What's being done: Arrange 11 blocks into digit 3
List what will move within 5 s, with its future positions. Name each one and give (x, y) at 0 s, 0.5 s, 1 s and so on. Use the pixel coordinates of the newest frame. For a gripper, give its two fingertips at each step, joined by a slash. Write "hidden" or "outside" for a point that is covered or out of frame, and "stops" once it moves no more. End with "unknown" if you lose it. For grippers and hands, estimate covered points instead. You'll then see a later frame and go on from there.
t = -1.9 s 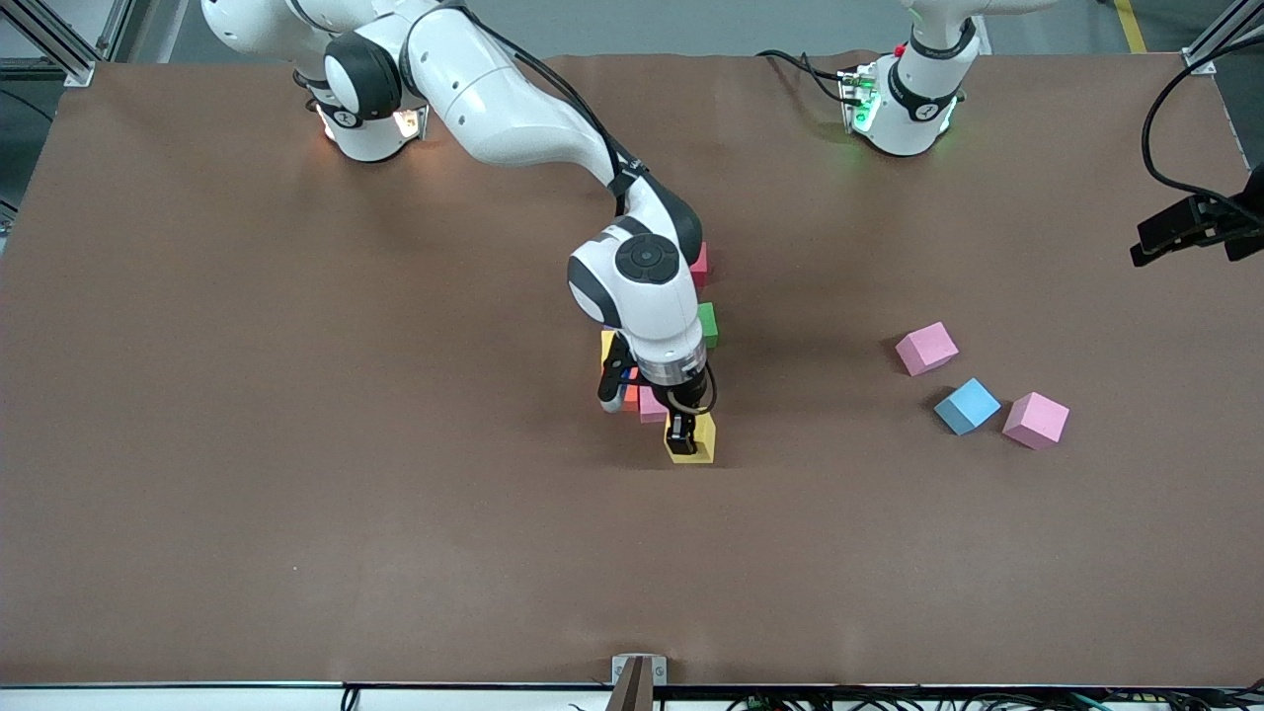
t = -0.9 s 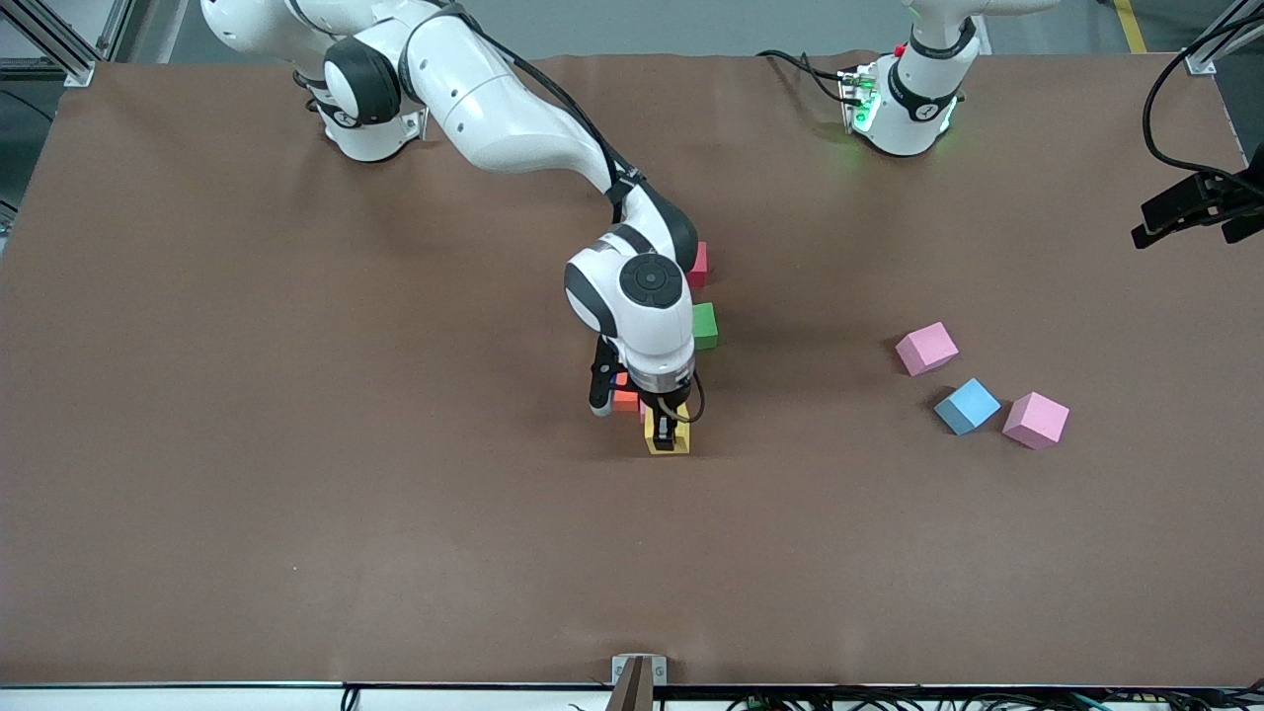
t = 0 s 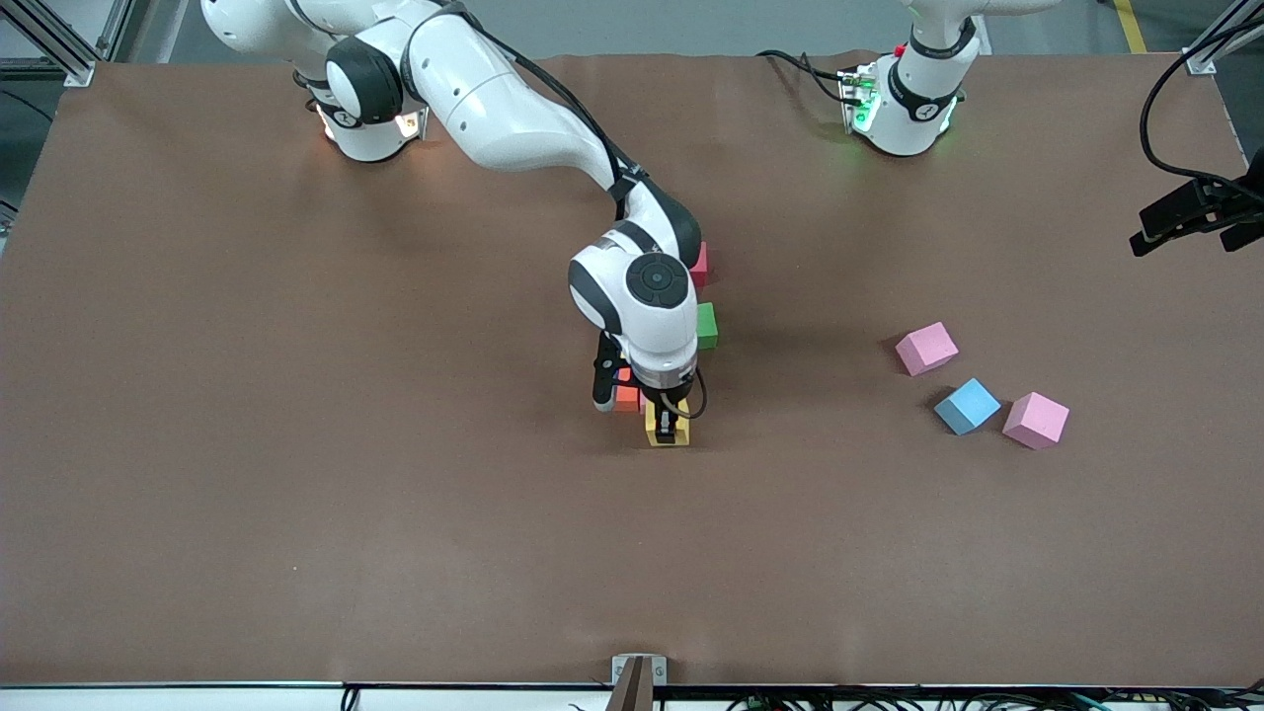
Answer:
yellow block: (668, 423) (668, 421) (668, 421) (682, 420) (700, 408) (709, 400) (709, 393) stops
robot's right gripper: (669, 407)/(668, 436) (668, 404)/(667, 434) (670, 405)/(668, 434) (685, 406)/(683, 436) (707, 394)/(701, 424) (715, 383)/(709, 413) (714, 378)/(708, 407) stops

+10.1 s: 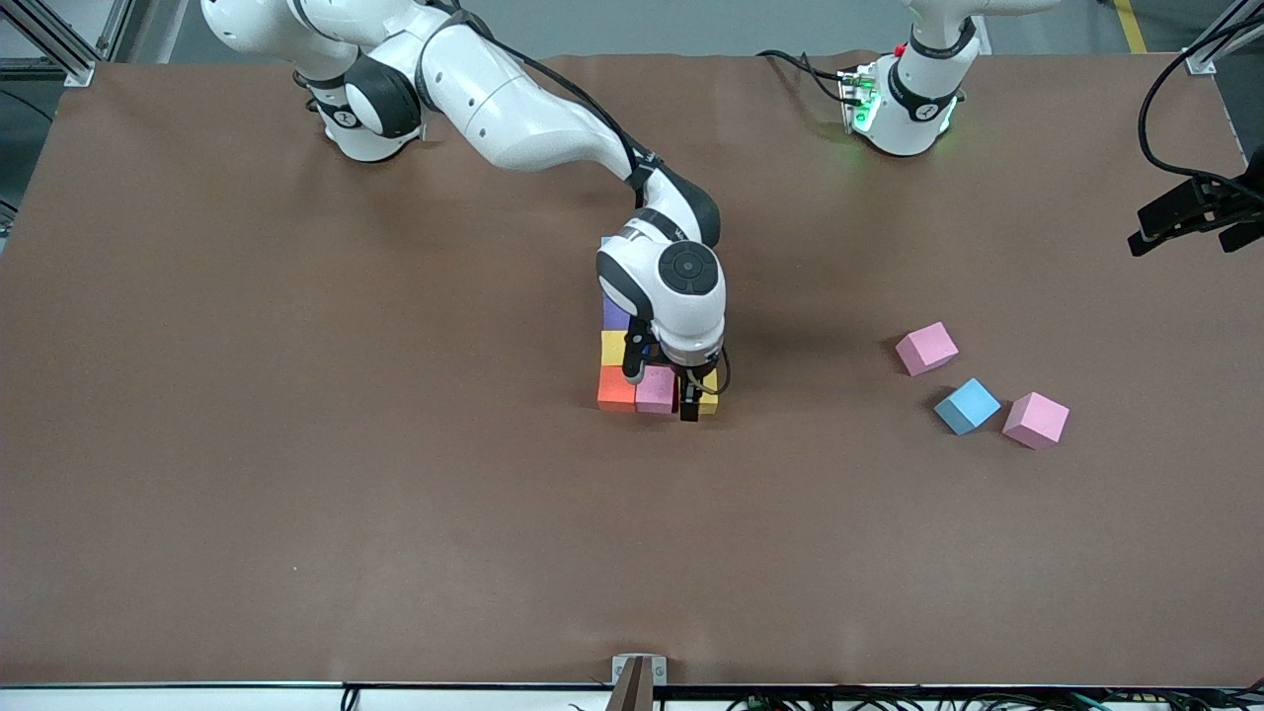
robot's right gripper: (696, 366)/(691, 413) (696, 363)/(693, 413) (658, 357)/(673, 409) (540, 402)/(577, 450) (381, 419)/(438, 450) (208, 420)/(279, 427) (108, 384)/(188, 384) (93, 369)/(171, 369) (86, 341)/(164, 342) (73, 344)/(153, 344) (73, 316)/(153, 316)

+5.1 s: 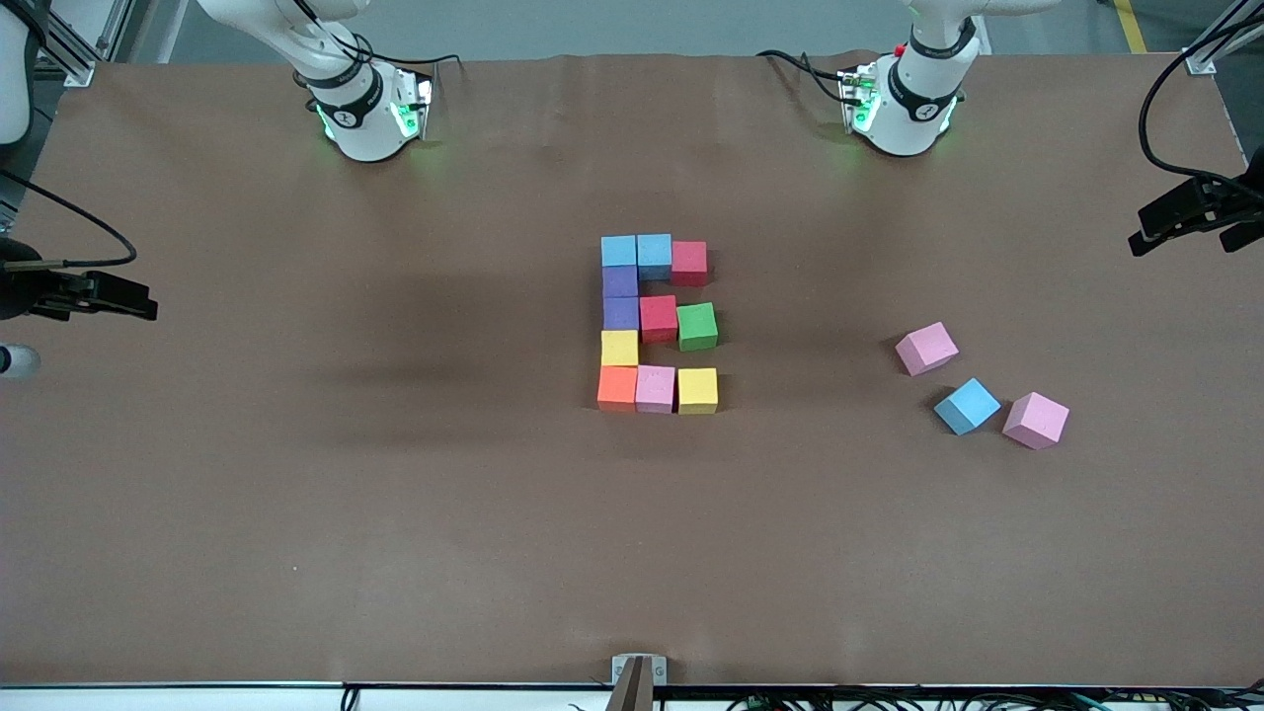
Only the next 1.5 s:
robot's right gripper: (72, 313)/(152, 312) (48, 314)/(128, 314) (36, 280)/(120, 279) (33, 242)/(115, 242)

